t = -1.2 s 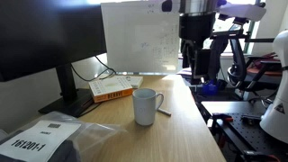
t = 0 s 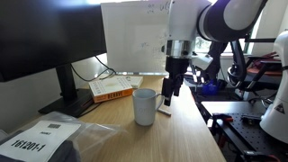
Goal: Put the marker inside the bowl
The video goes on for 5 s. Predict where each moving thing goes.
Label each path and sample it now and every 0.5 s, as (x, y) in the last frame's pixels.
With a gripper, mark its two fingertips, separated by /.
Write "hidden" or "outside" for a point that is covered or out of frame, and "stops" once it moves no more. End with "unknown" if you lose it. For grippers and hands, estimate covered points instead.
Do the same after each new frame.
grey marker with orange cap: (160, 110) (160, 110) (160, 110) (160, 110) (161, 100) (161, 89) (158, 72) (155, 67) (151, 68) (147, 75) (145, 77)
gripper: (175, 96)/(167, 105) (176, 105)/(165, 113) (172, 111)/(166, 116) (168, 113)/(166, 114) (169, 109)/(168, 109) (169, 93)/(167, 93) (168, 73)/(166, 73) (163, 64)/(161, 62) (161, 64)/(159, 61) (153, 73)/(150, 70) (149, 75)/(147, 73)

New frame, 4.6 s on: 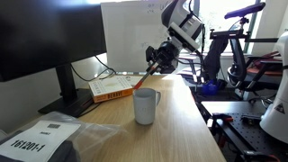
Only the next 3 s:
grey marker with orange cap: (146, 76) (145, 77) (144, 77) (147, 76) (148, 83) (145, 95) (142, 105)
gripper: (152, 74)/(149, 72) (149, 75)/(147, 72) (149, 74)/(147, 71) (154, 70)/(152, 68) (160, 79)/(157, 77) (158, 89)/(153, 86) (162, 82)/(146, 70)

